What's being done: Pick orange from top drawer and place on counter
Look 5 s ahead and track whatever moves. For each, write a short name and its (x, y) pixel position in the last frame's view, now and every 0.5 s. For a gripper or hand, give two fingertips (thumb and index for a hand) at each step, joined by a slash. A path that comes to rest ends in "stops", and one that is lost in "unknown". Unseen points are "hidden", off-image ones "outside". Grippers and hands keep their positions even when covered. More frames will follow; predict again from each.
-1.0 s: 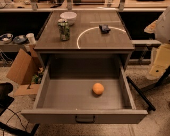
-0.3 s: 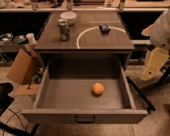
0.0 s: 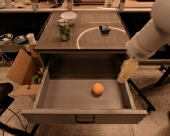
orange: (98, 89) (98, 89) (98, 89) (98, 89) (98, 89) (98, 89) (98, 89) (98, 89) (97, 89) (96, 86) (95, 78)
robot gripper: (120, 81)/(126, 45) (104, 80)/(113, 51) (92, 84)/(102, 59) (90, 88)/(100, 64) (89, 93)/(99, 69) (89, 96)/(99, 73) (90, 99)/(101, 77) (92, 97)/(101, 81) (94, 95)/(100, 85) (93, 92)/(100, 82) (92, 84)/(98, 73)
human hand: outside outside outside outside outside (126, 102)/(120, 105) (122, 99)/(116, 103) outside outside outside outside

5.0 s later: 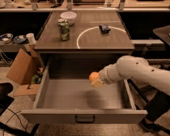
orange: (95, 78) (94, 60) (94, 44) (94, 29) (97, 23) (99, 29) (100, 35) stops
robot gripper: (92, 84)/(98, 73) (91, 68)/(97, 56) (90, 52)/(97, 40) (90, 36)/(98, 25) (93, 30)/(101, 20) (94, 35)/(102, 25) (95, 40)/(103, 31) (95, 40)/(103, 31) (95, 40)/(103, 31) (91, 43)/(105, 27) (92, 39)/(106, 23)

